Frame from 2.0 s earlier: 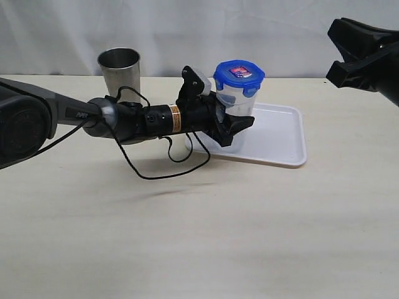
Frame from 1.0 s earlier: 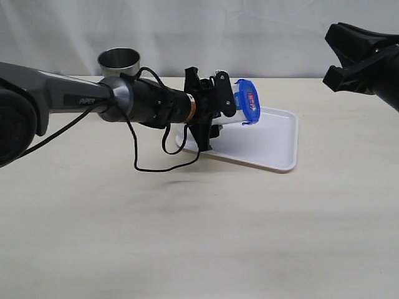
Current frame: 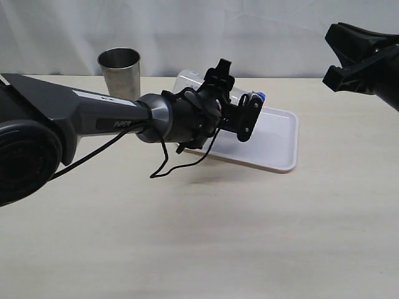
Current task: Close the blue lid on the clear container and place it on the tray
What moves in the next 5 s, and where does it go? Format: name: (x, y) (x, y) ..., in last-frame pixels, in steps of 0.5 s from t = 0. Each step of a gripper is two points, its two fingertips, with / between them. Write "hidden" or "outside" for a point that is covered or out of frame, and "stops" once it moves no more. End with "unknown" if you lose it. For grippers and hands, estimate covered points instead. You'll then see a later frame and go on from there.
clear container with blue lid: (220, 102) (220, 101) (219, 100) (218, 100) (236, 111) (250, 118) (254, 115) (258, 113) stops
robot's left gripper: (223, 81)/(212, 111) (223, 79)/(209, 108) (223, 78)/(209, 108) (223, 78)/(207, 107) (233, 101)/(226, 133) (253, 94)/(268, 123) (257, 91)/(278, 108) (257, 109)/(276, 128) (256, 110)/(275, 129) (252, 107)/(277, 133) (247, 113)/(269, 140)

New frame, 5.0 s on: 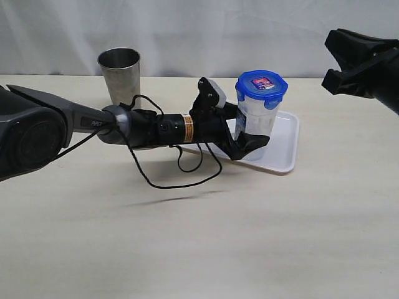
robot's left gripper: (247, 113)/(269, 140) (239, 121)/(257, 148) (238, 127)/(243, 146) (206, 105)/(207, 106) (110, 9)/(110, 9) outside outside outside outside outside outside
robot's right gripper: (328, 35)/(330, 35) (328, 36)/(330, 36) (328, 36)/(330, 36) (328, 37)/(330, 37) (368, 4)/(371, 4) outside outside outside stops

